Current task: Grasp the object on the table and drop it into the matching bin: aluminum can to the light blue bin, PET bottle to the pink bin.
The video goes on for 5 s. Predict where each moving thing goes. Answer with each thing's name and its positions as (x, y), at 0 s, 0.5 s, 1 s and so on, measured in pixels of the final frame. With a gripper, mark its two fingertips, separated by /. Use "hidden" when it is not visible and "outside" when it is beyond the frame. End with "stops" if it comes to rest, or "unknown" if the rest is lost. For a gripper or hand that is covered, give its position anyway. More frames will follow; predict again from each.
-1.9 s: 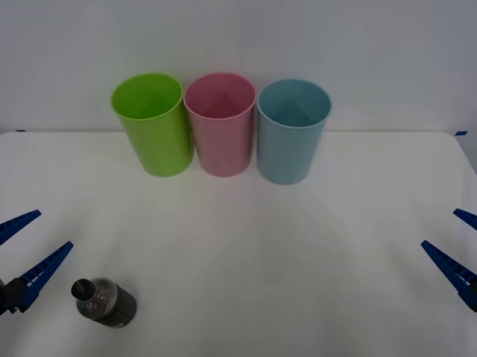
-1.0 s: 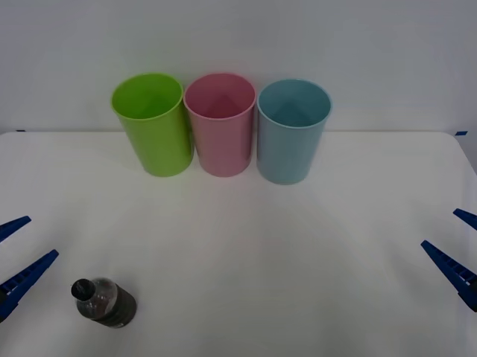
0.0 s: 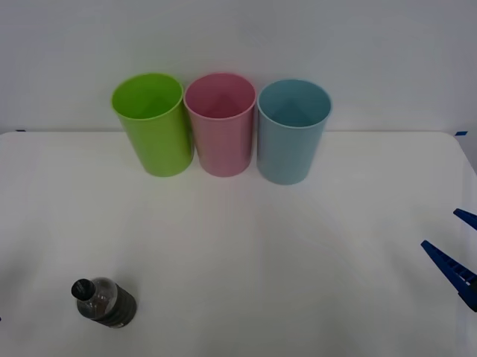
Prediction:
PET bottle with dark label and black cap: (105, 303) (105, 303) (105, 303) (105, 303) (105, 303) (105, 303) (105, 303) (105, 303) (105, 303) (100, 300) (83, 300)
robot's left gripper: outside (19, 343)/(20, 284) (30, 342)/(32, 283) (46, 344)/(50, 286) (64, 347)/(67, 289) (85, 336)/(83, 280) (96, 333)/(93, 279) (118, 329)/(112, 276) (123, 322)/(117, 275) (118, 302)/(116, 290) (102, 302)/(100, 289)

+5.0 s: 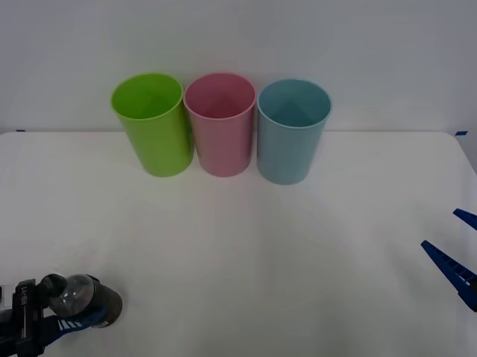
PET bottle with dark label and black cap: (83, 300) (53, 280) (58, 223) (72, 160) (102, 90) (133, 32) (169, 26) (199, 28) (214, 69) (220, 133) (224, 136)
robot's left gripper: (102, 302)/(100, 289) (76, 276)/(72, 265) (65, 222)/(61, 214) (94, 144)/(87, 138) (121, 56)/(111, 53) (152, 17)/(140, 14) (183, 12)/(172, 8) (215, 22)/(205, 17) (230, 25)/(214, 17) (242, 30)/(199, 10) (224, 40)/(185, 24)

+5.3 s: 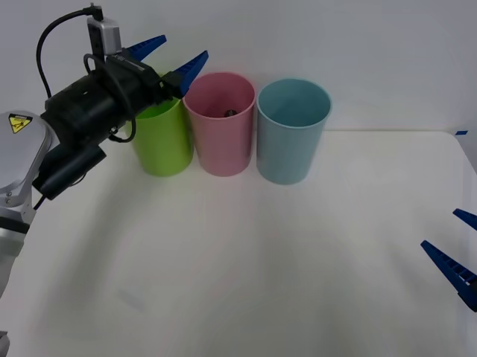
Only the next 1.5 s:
robot's left gripper: (206, 53)/(168, 38) (153, 104)/(119, 84) (88, 167)/(57, 141) (54, 231)/(26, 199)

